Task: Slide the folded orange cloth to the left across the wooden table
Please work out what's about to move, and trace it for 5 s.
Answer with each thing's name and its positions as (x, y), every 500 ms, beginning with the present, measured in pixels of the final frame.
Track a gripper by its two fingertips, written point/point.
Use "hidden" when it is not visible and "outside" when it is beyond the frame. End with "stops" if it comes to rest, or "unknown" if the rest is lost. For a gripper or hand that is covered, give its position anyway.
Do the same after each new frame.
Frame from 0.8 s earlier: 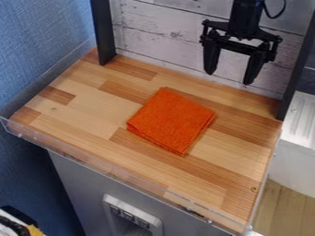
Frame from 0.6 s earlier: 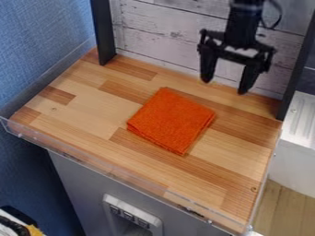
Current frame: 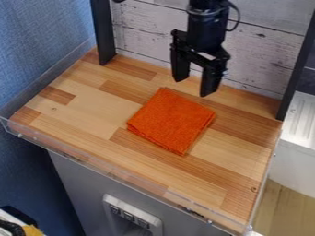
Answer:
folded orange cloth: (171, 121) (171, 121) (171, 121) (171, 121) (171, 121) (171, 121) (162, 119) (143, 116) (126, 114) (118, 111) (117, 107)
black robot gripper: (180, 80)/(207, 95) (172, 80)/(190, 96) (168, 87)/(178, 98) (166, 96)/(170, 106) (165, 106)/(165, 117) (165, 115)/(161, 126) (153, 121)/(153, 126) (130, 124)/(133, 126) (114, 125)/(117, 126) (106, 118)/(110, 119) (100, 108)/(111, 110)

